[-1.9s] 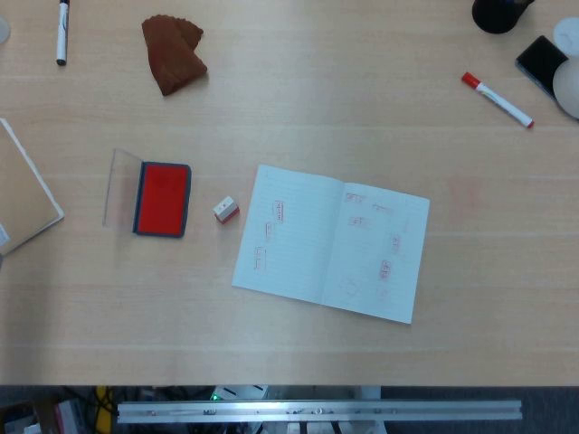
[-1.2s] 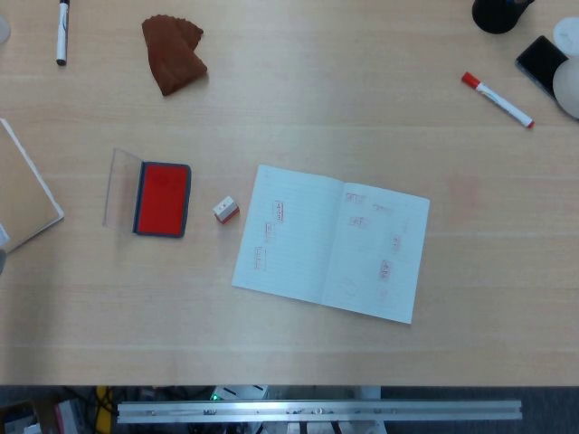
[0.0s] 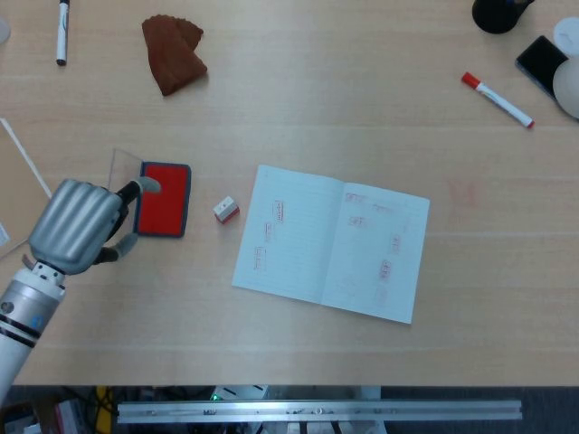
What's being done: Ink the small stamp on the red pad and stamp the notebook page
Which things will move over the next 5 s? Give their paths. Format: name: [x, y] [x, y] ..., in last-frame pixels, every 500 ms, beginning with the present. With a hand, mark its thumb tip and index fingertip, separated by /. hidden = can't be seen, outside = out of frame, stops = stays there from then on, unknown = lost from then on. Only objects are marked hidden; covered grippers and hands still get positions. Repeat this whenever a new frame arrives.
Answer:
silver five-fingered robot hand: [136, 235]/[160, 189] [179, 234]/[205, 194] [201, 230]/[228, 193] [217, 228]/[244, 193] [224, 221]/[255, 180] [222, 216]/[253, 172] [217, 213]/[246, 166] [217, 212]/[243, 166] [217, 211]/[236, 174] [219, 211]/[235, 184] [219, 212]/[233, 189]

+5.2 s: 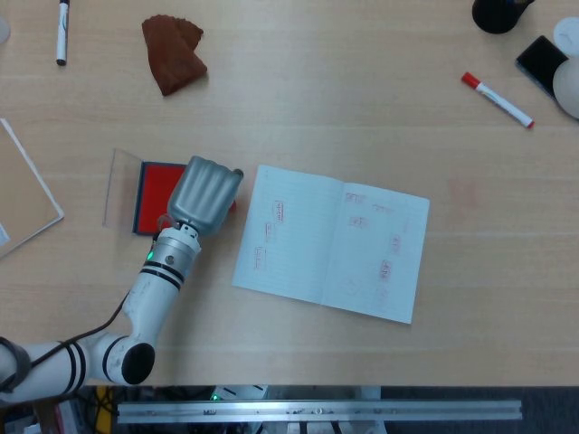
small white and red stamp: [223, 203] [225, 204] [226, 206] [233, 207] [260, 237] [250, 233] [187, 205] [163, 197] [165, 195] [170, 192] [186, 192]
silver five-fingered robot hand: [219, 212]/[233, 190] [220, 212]/[233, 192] [221, 213]/[233, 193] [226, 215]/[240, 193] [252, 243]/[269, 226] [243, 240]/[259, 222] [181, 212]/[194, 193] [157, 204]/[171, 184] [159, 202]/[172, 183] [164, 200]/[178, 181] [179, 199]/[193, 180]

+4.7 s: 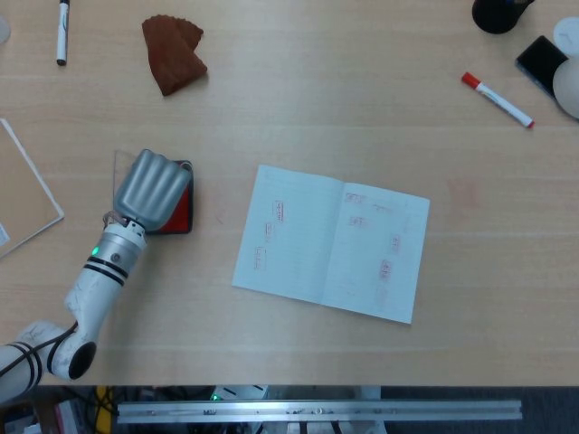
small white and red stamp: [172, 192] [195, 192] [234, 194] [263, 192] [280, 186] [285, 184] [287, 186] [289, 185] [302, 211] [308, 225] [302, 231]
silver five-fingered robot hand: [166, 199]/[179, 180] [188, 200]/[203, 181] [226, 201]/[242, 184] [256, 198]/[273, 183] [272, 192]/[291, 180] [276, 191]/[296, 179] [279, 192]/[299, 180] [281, 192]/[301, 180] [293, 216]/[314, 205] [299, 230]/[319, 221] [293, 236]/[315, 228]

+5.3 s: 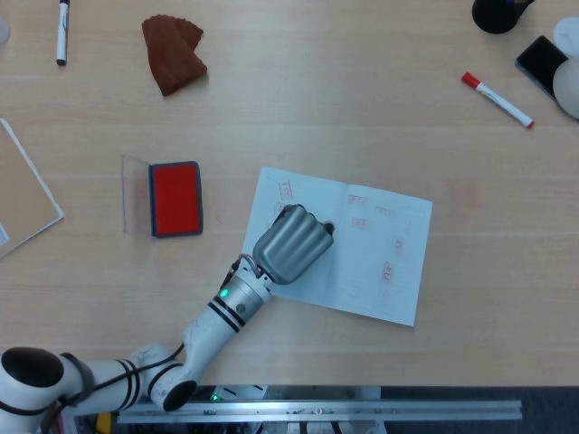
small white and red stamp: [299, 235] [299, 233] [300, 234] [301, 236] [290, 244] [281, 261] [282, 269] [284, 274] [288, 275] [294, 276] [296, 275]
silver five-fingered robot hand: [290, 240]/[312, 232] [290, 238]/[312, 230] [291, 239]/[313, 231] [292, 241]/[314, 234] [281, 248]/[304, 241] [272, 263]/[294, 258] [273, 272]/[295, 267] [275, 276]/[297, 272] [279, 277]/[300, 274] [284, 278]/[306, 276] [286, 277]/[308, 277]

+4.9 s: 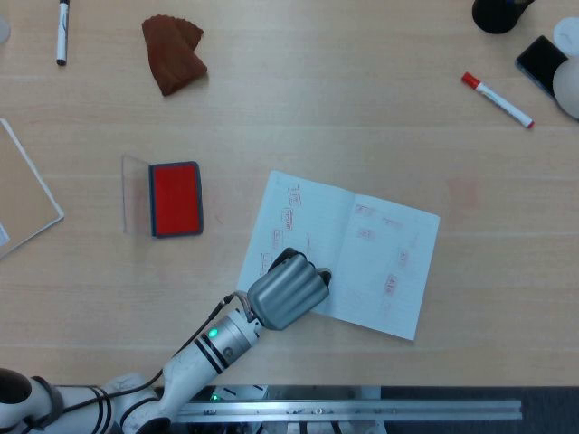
small white and red stamp: [296, 275] [295, 277] [295, 277] [280, 246] [254, 218] [233, 196] stops
silver five-fingered robot hand: [286, 277]/[308, 277] [285, 278]/[308, 278] [285, 278]/[308, 278] [271, 249]/[294, 246] [245, 222]/[267, 216] [224, 201]/[245, 193] [223, 201]/[256, 179] [214, 198]/[253, 150] [138, 187]/[167, 127] [47, 208]/[61, 163] [0, 249]/[5, 203]

